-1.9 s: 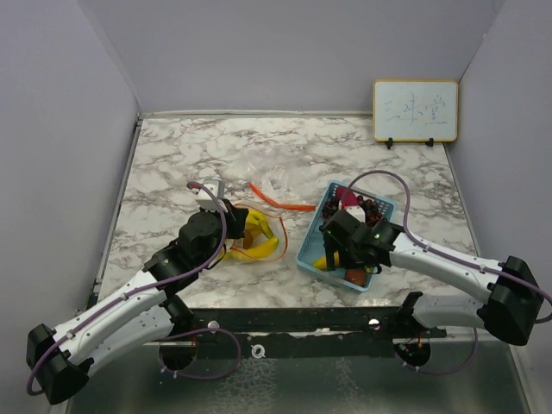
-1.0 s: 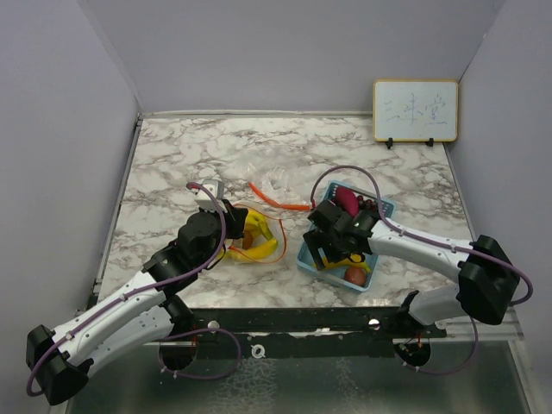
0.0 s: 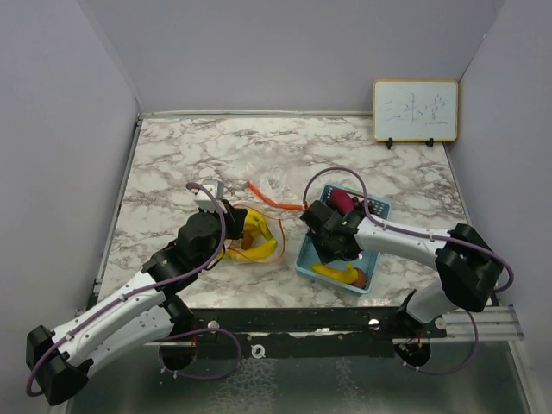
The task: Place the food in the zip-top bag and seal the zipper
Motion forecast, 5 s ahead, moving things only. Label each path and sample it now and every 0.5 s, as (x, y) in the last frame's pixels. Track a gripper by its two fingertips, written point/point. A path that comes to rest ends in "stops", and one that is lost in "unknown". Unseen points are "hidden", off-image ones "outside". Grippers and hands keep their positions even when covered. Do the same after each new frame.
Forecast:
single yellow banana: (335, 273) (327, 270) (327, 270) (324, 261) (314, 235) (286, 242) (272, 232) (266, 229) stops
round reddish-brown fruit: (356, 277) (356, 277) (356, 277) (352, 278) (339, 278) stops
robot's left gripper: (245, 209)/(245, 209) (242, 209)/(242, 209) (240, 210)/(240, 210) (240, 210)/(240, 210) (242, 210)/(242, 210) (247, 207)/(247, 207) (248, 204)/(248, 204) (249, 204)/(249, 204) (257, 206)/(257, 206) stops
robot's right gripper: (323, 260)/(325, 259) (314, 233)/(331, 227) (331, 270)/(349, 263) (329, 281)/(337, 278) (314, 246)/(322, 242) (283, 253)/(289, 247) (269, 249)/(276, 245) (267, 239)/(276, 235) (253, 239)/(279, 226) (256, 256)/(277, 234) (243, 264)/(258, 238)

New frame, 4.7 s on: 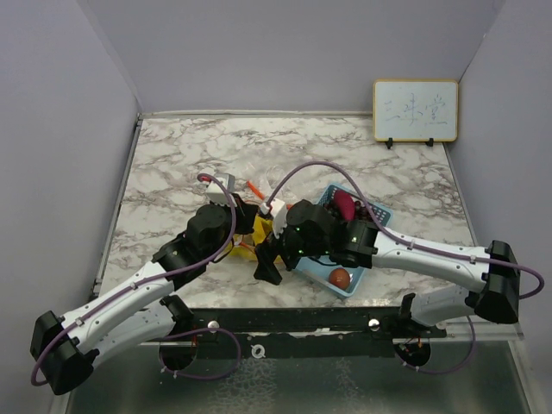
clear zip bag with orange zipper: (250, 233) (250, 233) (250, 234) (254, 234) (259, 239) (260, 242) (259, 244) (257, 239) (254, 235) (256, 241) (262, 245)
yellow banana bunch: (247, 239) (246, 239) (246, 240) (249, 247) (255, 255) (257, 260) (256, 261) (252, 256) (249, 252) (250, 255) (251, 258)
brown kiwi: (247, 240) (247, 240) (247, 241) (252, 244) (258, 250) (259, 252) (257, 253) (254, 249) (250, 246) (250, 250) (250, 251)
single yellow banana: (267, 231) (266, 229) (265, 228) (269, 228) (272, 237) (273, 241) (273, 243) (270, 240) (267, 237) (270, 241) (275, 245)
robot's left gripper: (257, 205)/(257, 205) (260, 207)/(260, 207) (251, 207)/(253, 207) (230, 205)/(249, 214) (253, 221)/(262, 234) (256, 226)/(264, 241) (248, 218)/(257, 230) (259, 224)/(259, 224) (245, 219)/(245, 219) (251, 228)/(251, 228) (252, 231)/(252, 231)
robot's right gripper: (255, 273)/(272, 247) (241, 260)/(255, 237) (260, 239)/(260, 238) (264, 228)/(265, 227) (262, 222)/(263, 221) (264, 229)/(264, 228) (263, 231)/(264, 230) (264, 229)/(265, 228) (263, 231)/(269, 213) (246, 234)/(247, 224) (243, 231)/(243, 224)

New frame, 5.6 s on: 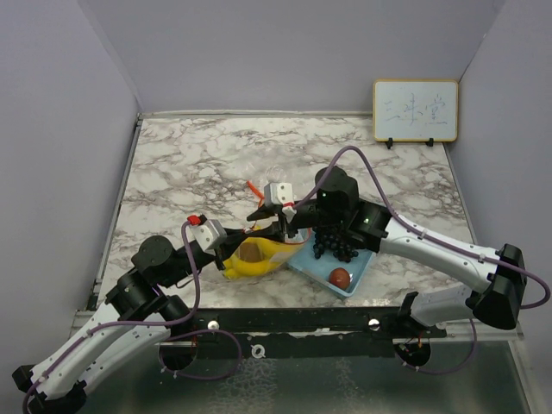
clear zip bag with orange zipper: (263, 246) (263, 246) (262, 246) (250, 244) (229, 234) (202, 228) (182, 227) (186, 225) (183, 222) stops
clear zip bag with orange zipper: (277, 176) (277, 176) (277, 176) (277, 176) (277, 176) (277, 176) (277, 176) (277, 176) (276, 172) (277, 154) (273, 149)
yellow banana bunch: (251, 258) (251, 258) (250, 257) (240, 252) (227, 245) (197, 241) (171, 239) (178, 239) (174, 238) (169, 237) (169, 237)
brown kiwi: (250, 252) (250, 252) (250, 250) (242, 242) (226, 232) (194, 229) (169, 229) (176, 228) stops
single yellow banana: (275, 245) (275, 245) (276, 243) (268, 233) (250, 218) (221, 212) (198, 222) (205, 225) (202, 224) stops
robot's left gripper: (251, 232)/(251, 232) (251, 232)/(251, 232) (250, 231)/(250, 232) (226, 217)/(226, 218) (183, 205)/(183, 205) (167, 205)/(167, 205) (164, 202)/(164, 202) (157, 198)/(190, 188) (195, 183)/(228, 196) (232, 198)/(256, 212) (251, 188)/(270, 202)
robot's right gripper: (248, 234)/(247, 220) (249, 237)/(247, 224) (247, 229)/(246, 227) (265, 216)/(265, 214) (272, 206)/(272, 204) (273, 195)/(279, 183) (263, 173)/(285, 154) (266, 194)/(287, 178) (284, 193)/(285, 192) (296, 155)/(297, 155) (283, 177)/(283, 176)

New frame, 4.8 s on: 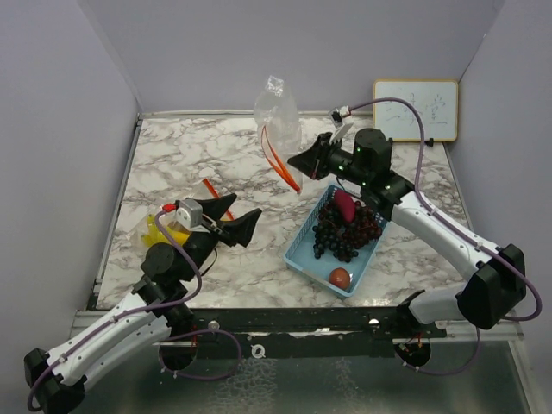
clear zip bag with orange zipper: (279, 134) (273, 154) (273, 156) (273, 156) (273, 158) (278, 158) (273, 176) (259, 212) (263, 203) (262, 200) (269, 197)
purple-red sweet potato: (344, 205) (344, 205) (344, 205) (344, 205) (344, 205) (344, 205) (344, 205) (344, 205) (344, 205) (340, 198) (322, 192)
robot's left gripper: (238, 194)/(261, 209) (259, 183)/(274, 194) (268, 181)/(277, 188) (265, 179)/(282, 195) (279, 186)/(284, 190) (261, 187)/(262, 187) (232, 190)/(232, 190) (238, 198)/(238, 198) (235, 198)/(236, 198) (239, 197)/(239, 197) (246, 198)/(246, 198)
robot's right gripper: (289, 160)/(290, 160) (284, 179)/(284, 179) (284, 183)/(285, 183) (284, 183)/(285, 183) (284, 186)/(285, 186) (296, 178)/(297, 178) (317, 170)/(325, 169) (307, 179)/(327, 172) (327, 200)/(354, 199) (341, 210)/(353, 210) (325, 202)/(331, 200)

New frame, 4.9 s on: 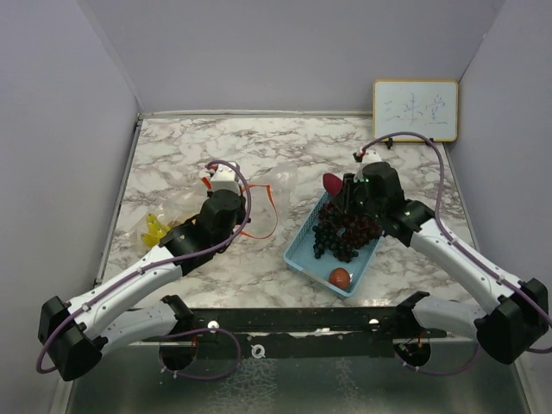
clear zip bag with orange zipper: (266, 200) (277, 189) (272, 179) (264, 184) (260, 186) (258, 185) (260, 178) (263, 171) (258, 191) (261, 207) (261, 203)
purple-red sweet potato: (335, 186) (285, 210) (284, 192) (282, 207) (278, 212) (272, 211) (267, 203) (263, 192) hidden (244, 208) (244, 205)
robot's left gripper: (243, 198)/(244, 198) (256, 187)/(256, 187) (264, 188)/(265, 188) (274, 200)/(274, 200) (261, 197)/(261, 197) (259, 195)/(259, 195) (255, 193)/(256, 193) (242, 206)/(242, 206) (239, 192)/(240, 192) (246, 210)/(246, 210) (247, 206)/(248, 206)
robot's right gripper: (336, 199)/(343, 198) (293, 222)/(297, 217) (287, 205)/(294, 203) (272, 193)/(292, 189) (281, 198)/(306, 192) (282, 214)/(301, 209) (285, 199)/(291, 198) (276, 167)/(278, 167) (283, 207)/(299, 199) (306, 225)/(335, 216) (313, 238)/(339, 232)

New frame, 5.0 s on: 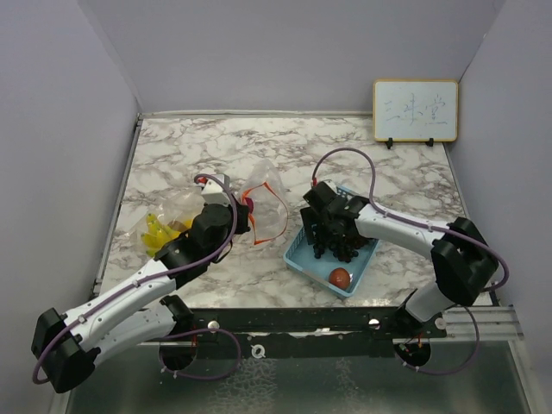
clear zip bag with orange zipper: (261, 203) (263, 200) (275, 194) (279, 196) (277, 207) (270, 219) (265, 225) (262, 227) stops
black grape bunch: (339, 240) (329, 215) (304, 198) (293, 198) (287, 213) (281, 221) (277, 225) (273, 229) stops
black grape bunch: (325, 231) (323, 230) (323, 230) (323, 230) (323, 230) (323, 230) (323, 228) (323, 222) (297, 218) (277, 225) (271, 233)
robot's left gripper: (247, 206)/(248, 206) (251, 201)/(251, 201) (266, 194)/(266, 194) (271, 194)/(271, 194) (274, 195)/(275, 195) (269, 208)/(269, 207) (268, 221)/(268, 221) (260, 217)/(260, 217) stops
robot's right gripper: (312, 238)/(339, 231) (326, 219)/(331, 218) (297, 197)/(300, 193) (286, 199)/(289, 196) (278, 207)/(301, 191) (309, 213)/(339, 209) (315, 227)/(342, 226) (329, 223)/(333, 223) (299, 207)/(303, 205) (277, 218)/(280, 215) (254, 228)/(257, 225)

